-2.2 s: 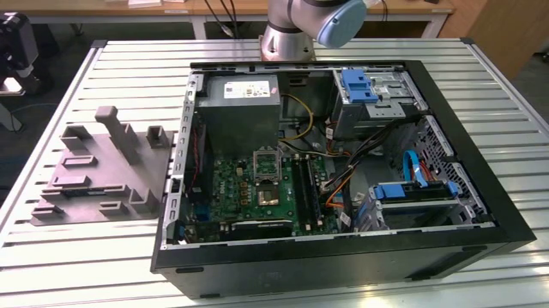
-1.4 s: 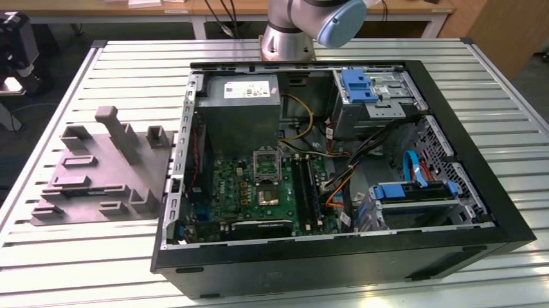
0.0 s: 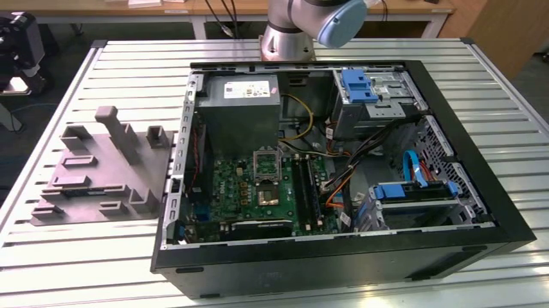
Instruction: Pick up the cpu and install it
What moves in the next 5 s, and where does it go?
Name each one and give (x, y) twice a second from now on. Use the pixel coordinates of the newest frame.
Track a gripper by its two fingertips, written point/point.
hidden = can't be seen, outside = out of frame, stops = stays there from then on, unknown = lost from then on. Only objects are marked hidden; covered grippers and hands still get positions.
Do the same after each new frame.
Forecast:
silver square CPU chip: (16, 86) (18, 86) (20, 86) (21, 86) (22, 86) (23, 86) (25, 86) (27, 86) (28, 86) stops
gripper: (41, 95)/(12, 96) (43, 95)/(15, 96) (45, 95)/(16, 96) (46, 95)/(17, 96) (47, 95)/(18, 96) (47, 95)/(19, 95) (49, 95)/(21, 95) (50, 95)/(22, 95) (51, 95)/(23, 95) stops

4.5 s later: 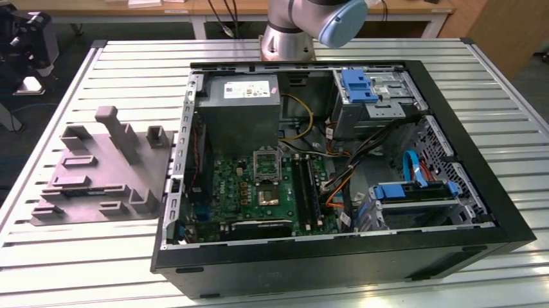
silver square CPU chip: (30, 86) (31, 86) (33, 86) (36, 86) (39, 86) (43, 85) (47, 85) (50, 85) (52, 85) (54, 85) (57, 85)
gripper: (54, 94)/(26, 95) (56, 94)/(27, 95) (57, 94)/(29, 95) (60, 94)/(31, 95) (63, 94)/(35, 95) (67, 94)/(39, 95) (70, 94)/(42, 94) (73, 94)/(44, 94) (75, 93)/(47, 94) (78, 93)/(50, 94) (81, 93)/(52, 94)

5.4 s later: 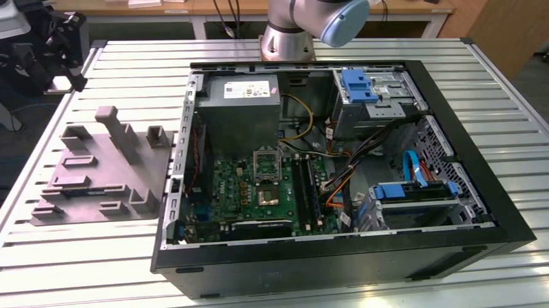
silver square CPU chip: (59, 85) (62, 84) (65, 84) (68, 84) (71, 84) (74, 84) (78, 84) (80, 84) stops
gripper: (82, 93)/(54, 94) (85, 93)/(57, 94) (88, 93)/(59, 94) (90, 93)/(62, 93) (93, 93)/(65, 93) (96, 92)/(68, 93) (100, 92)/(72, 93) (102, 92)/(74, 93) stops

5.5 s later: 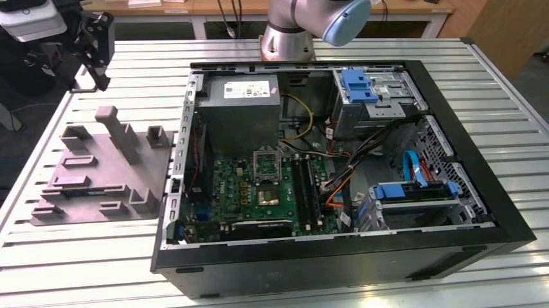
silver square CPU chip: (83, 84) (86, 83) (91, 83) (95, 83) (98, 83) (99, 83) (100, 83) (103, 83) (104, 83) stops
gripper: (105, 92)/(77, 93) (107, 92)/(80, 93) (113, 92)/(85, 92) (118, 91)/(90, 92) (119, 91)/(91, 92) (120, 91)/(93, 92) (122, 91)/(94, 92) (124, 91)/(97, 92) stops

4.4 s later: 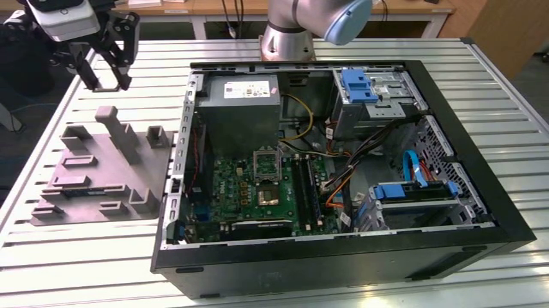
silver square CPU chip: (106, 83) (107, 83) (109, 83) (111, 83) (113, 83) (116, 83) (120, 82) (122, 82) (125, 82) (128, 82) (134, 82)
gripper: (127, 91)/(99, 92) (128, 91)/(100, 92) (130, 91)/(102, 92) (132, 91)/(104, 92) (134, 91)/(107, 91) (137, 91)/(110, 91) (140, 90)/(113, 91) (143, 90)/(116, 91) (146, 90)/(118, 91) (149, 90)/(121, 91) (152, 90)/(124, 91)

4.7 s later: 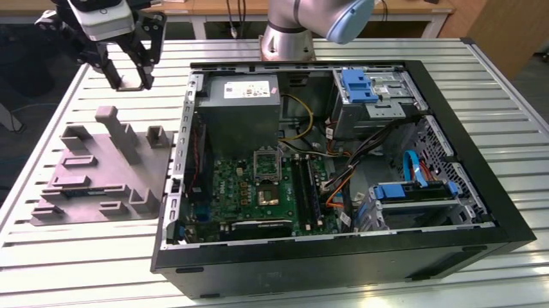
silver square CPU chip: (130, 82) (137, 82) (144, 82) (152, 81) (160, 81) (172, 81) (190, 81) (206, 80) (222, 80) (240, 81) (246, 85)
gripper: (150, 90)/(122, 91) (153, 90)/(126, 91) (160, 90)/(133, 90) (169, 89)/(142, 90) (178, 89)/(151, 89) (191, 88)/(164, 89) (207, 87)/(180, 88) (223, 87)/(196, 87) (239, 86)/(212, 87) (257, 86)/(231, 87) (262, 91)/(235, 92)

